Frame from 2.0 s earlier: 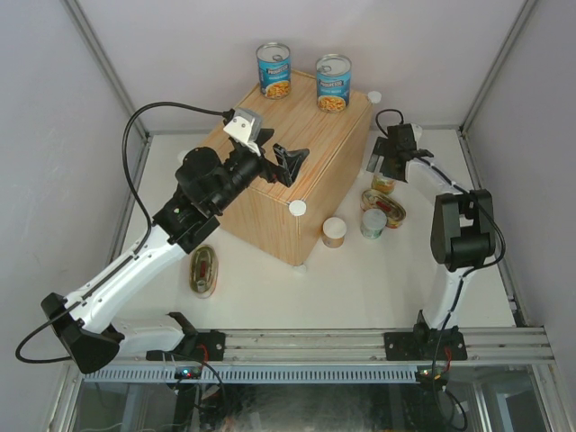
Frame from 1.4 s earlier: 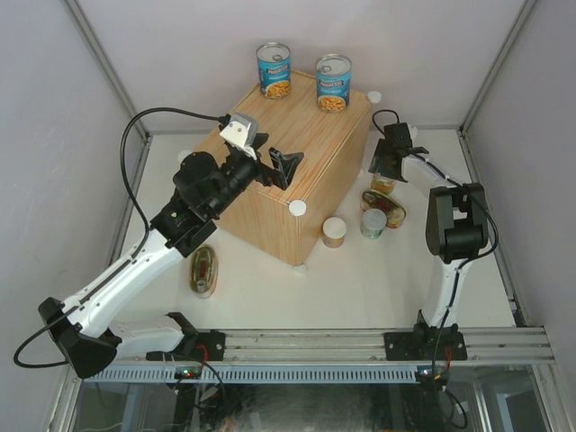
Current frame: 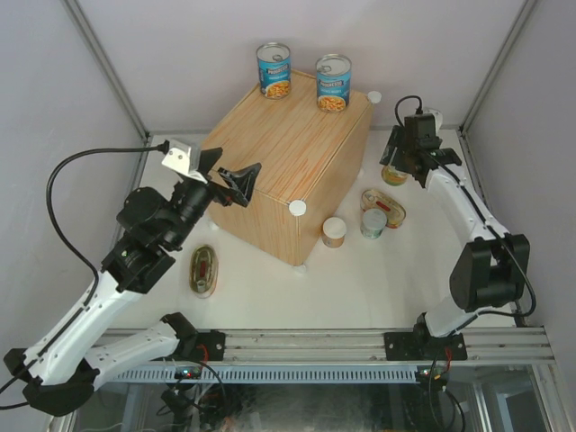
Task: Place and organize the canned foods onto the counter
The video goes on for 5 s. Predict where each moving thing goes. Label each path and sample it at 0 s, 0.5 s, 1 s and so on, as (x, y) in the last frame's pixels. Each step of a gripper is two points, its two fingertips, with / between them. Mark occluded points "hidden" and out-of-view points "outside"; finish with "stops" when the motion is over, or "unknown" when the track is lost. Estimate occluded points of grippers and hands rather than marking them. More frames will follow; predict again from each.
orange and green can with plastic lid: (395, 173) (385, 173) (361, 155) (333, 145) (303, 152) (289, 160) (279, 165) stops
robot's left gripper: (222, 149)/(258, 163) (210, 161)/(245, 173) (212, 163)/(246, 174) (216, 163)/(251, 173) (223, 161)/(257, 171) (224, 159)/(259, 169) (217, 160)/(251, 168) stops
robot's right gripper: (387, 159)/(411, 167) (378, 160)/(405, 165) (366, 139)/(397, 142) (318, 133)/(350, 129) (289, 141)/(320, 133) (276, 153)/(306, 144) (265, 160)/(293, 149) (267, 159)/(295, 148) (264, 161)/(292, 151) (262, 157)/(293, 146) (264, 149)/(297, 139)

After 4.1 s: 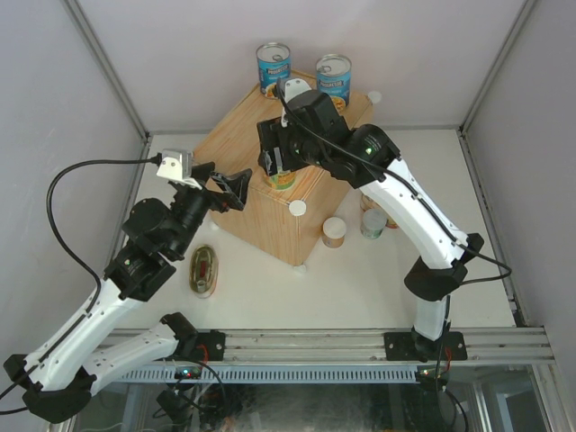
orange and green can with plastic lid: (280, 167) (279, 165) (277, 163) (277, 163) (275, 161) (268, 151) (261, 147) (254, 145) (247, 144) (238, 139) (237, 138)
robot's left gripper: (215, 163)/(248, 169) (218, 163)/(251, 169) (218, 164)/(251, 170) (216, 166)/(249, 172) (218, 166)/(251, 173) (212, 165)/(246, 171) (206, 161)/(240, 166) (206, 160)/(240, 164) (201, 163)/(235, 166) (201, 165)/(235, 169) (206, 169)/(241, 174)
robot's right gripper: (264, 160)/(292, 150) (259, 153)/(292, 142) (272, 147)/(306, 137) (308, 159)/(316, 157) (294, 164)/(300, 162) (279, 163)/(284, 162) (293, 151)/(300, 150) (278, 150)/(285, 149) (265, 152)/(272, 150) (256, 152)/(263, 150) (277, 158)/(299, 154)

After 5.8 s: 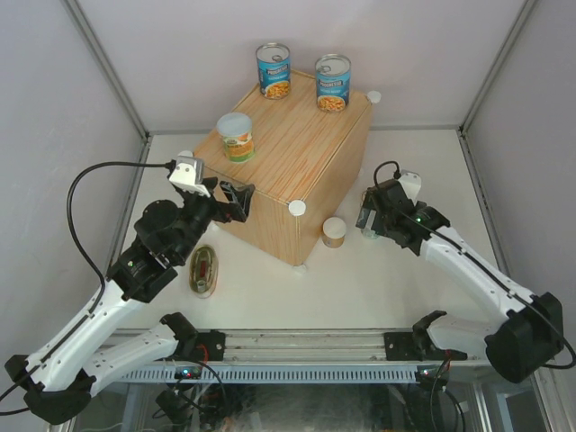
small pale green can: (373, 223) (373, 223) (371, 223) (369, 223) (369, 220) (369, 203) (364, 168) (327, 132) (307, 130) stops
robot's left gripper: (218, 178)/(251, 185) (214, 178)/(247, 183) (209, 176)/(242, 180) (204, 178)/(237, 182) (204, 178)/(237, 178) (201, 177)/(233, 178) (196, 178)/(229, 178) (203, 173)/(236, 175) (203, 174)/(235, 176) (206, 174)/(239, 177) (208, 174)/(241, 178)
robot's right gripper: (365, 220)/(398, 230) (359, 217)/(389, 227) (360, 218)/(386, 227) (361, 220)/(381, 226) (360, 216)/(381, 221) (363, 212)/(386, 215) (354, 162)/(381, 163) (315, 127)/(343, 124) (296, 131)/(322, 127) (292, 131)/(318, 127) (287, 133)/(316, 128)

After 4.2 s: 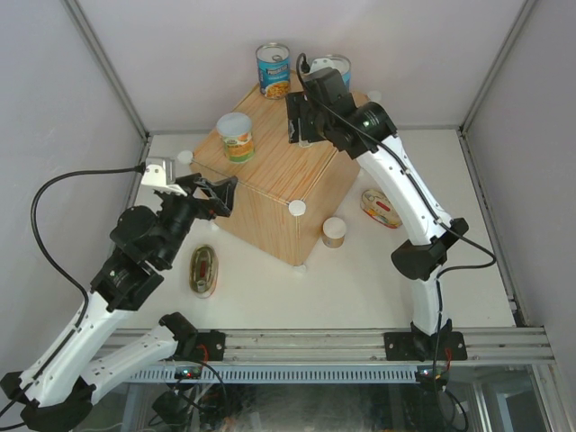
small pale green can: (304, 129) (304, 129) (304, 129) (303, 128) (302, 128) (301, 127) (298, 122) (297, 121) (286, 117) (274, 114) (267, 113)
robot's right gripper: (294, 131)/(319, 127) (289, 131)/(317, 126) (286, 133)/(316, 128) (288, 131)/(319, 126) (316, 134)/(321, 133) (314, 129)/(317, 129) (311, 132)/(314, 133) (314, 127)/(317, 127) (303, 127)/(306, 127) (291, 121)/(294, 121) (285, 120)/(288, 121)

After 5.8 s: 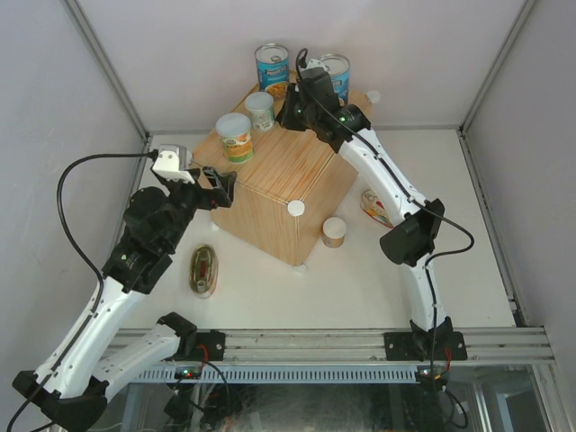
robot's left gripper: (200, 169)/(233, 172) (200, 167)/(233, 169) (198, 166)/(231, 169) (187, 166)/(221, 167) (182, 167)/(216, 167) (180, 167)/(214, 166) (181, 167)/(215, 166) (185, 166)/(219, 165) (181, 169)/(215, 167) (175, 176)/(208, 173) (184, 191)/(212, 186)
robot's right gripper: (277, 119)/(280, 120) (279, 122)/(283, 123) (268, 138)/(273, 138) (255, 144)/(259, 144) (245, 142)/(250, 142) (248, 140)/(253, 139) (269, 128)/(273, 128) (268, 127)/(273, 127) (263, 124)/(268, 124) (266, 135)/(272, 135) (324, 186)/(351, 184)

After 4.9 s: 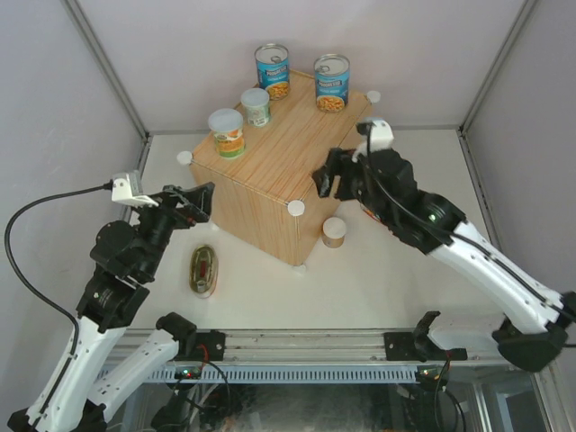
small orange can with white lid: (334, 232) (334, 232) (334, 232) (334, 233) (335, 233) (337, 235) (348, 229) (359, 222) (371, 213) (352, 169) (330, 128)
robot's left gripper: (183, 187)/(212, 182) (186, 212)/(212, 206) (189, 221)/(213, 213) (191, 221)/(215, 212) (192, 224)/(216, 214) (192, 224)/(215, 214) (186, 223)/(208, 210) (181, 223)/(202, 208) (183, 222)/(203, 208) (178, 215)/(199, 202) (182, 213)/(205, 201)
robot's right gripper: (313, 174)/(339, 172) (340, 226)/(373, 227) (330, 233)/(363, 234) (325, 231)/(357, 231) (324, 231)/(351, 230) (330, 233)/(350, 233) (337, 241)/(358, 241) (353, 235)/(376, 235) (370, 205)/(395, 206) (352, 154)/(379, 153) (321, 119)/(347, 118)

